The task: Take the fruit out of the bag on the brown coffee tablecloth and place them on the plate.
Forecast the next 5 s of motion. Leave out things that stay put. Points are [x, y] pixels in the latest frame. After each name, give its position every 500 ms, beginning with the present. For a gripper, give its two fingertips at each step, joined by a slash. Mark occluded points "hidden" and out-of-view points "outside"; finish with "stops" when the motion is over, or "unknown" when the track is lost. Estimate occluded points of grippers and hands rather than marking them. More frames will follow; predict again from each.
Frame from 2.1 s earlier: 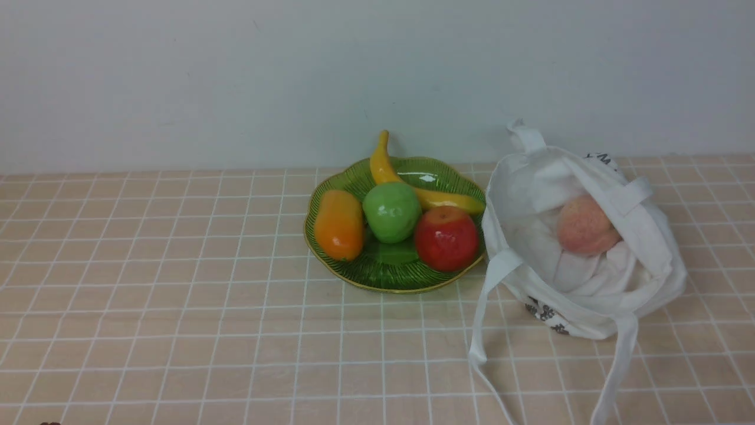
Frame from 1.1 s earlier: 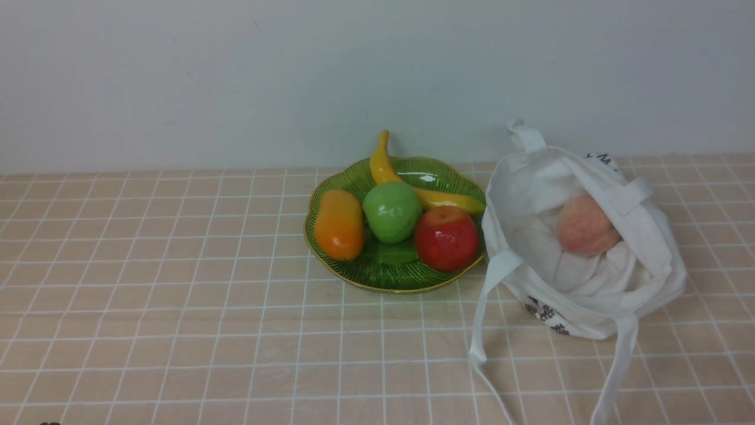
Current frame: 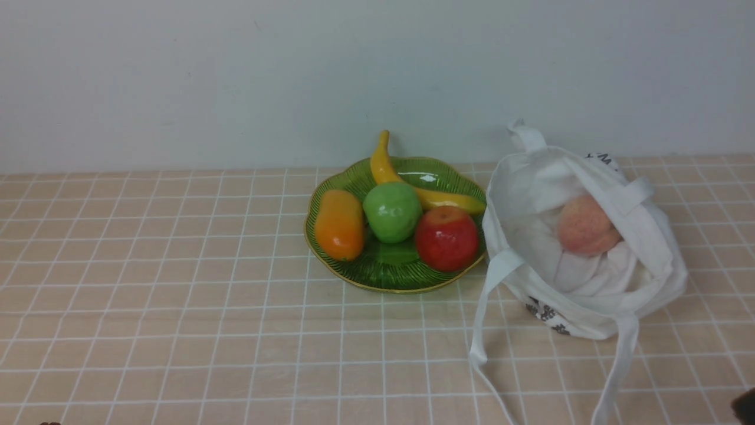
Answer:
pink peach: [589, 224] [589, 224] [589, 224] [589, 224] [591, 223] [591, 220] [591, 217] [586, 211] [591, 208] [599, 209] [535, 202]
robot's right gripper: outside outside [597, 259]/[603, 259] [564, 233]/[595, 236] [602, 200]/[642, 208] [562, 207]/[603, 214] [577, 216]/[618, 225] [572, 203]/[608, 219] [572, 205]/[603, 218] [600, 200]/[629, 210] [561, 227]/[591, 234]

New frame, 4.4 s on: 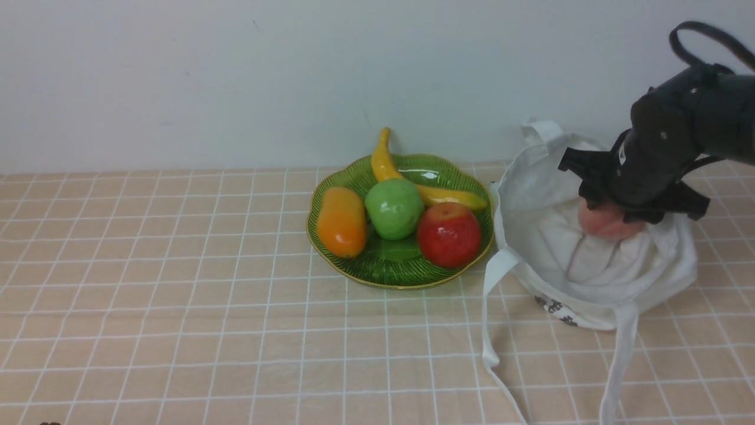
pink peach: [612, 210] [548, 203] [483, 197] [419, 190] [395, 229] [386, 244] stops
green apple: [394, 209] [394, 209] [394, 209] [394, 209] [396, 201] [399, 197] stops
robot's right gripper: [597, 202]/[626, 212] [567, 220]/[596, 229] [565, 172]/[596, 180] [424, 189]/[449, 189] [390, 224]/[439, 217] [424, 180]/[463, 162] [595, 26]/[595, 26] outside outside outside outside

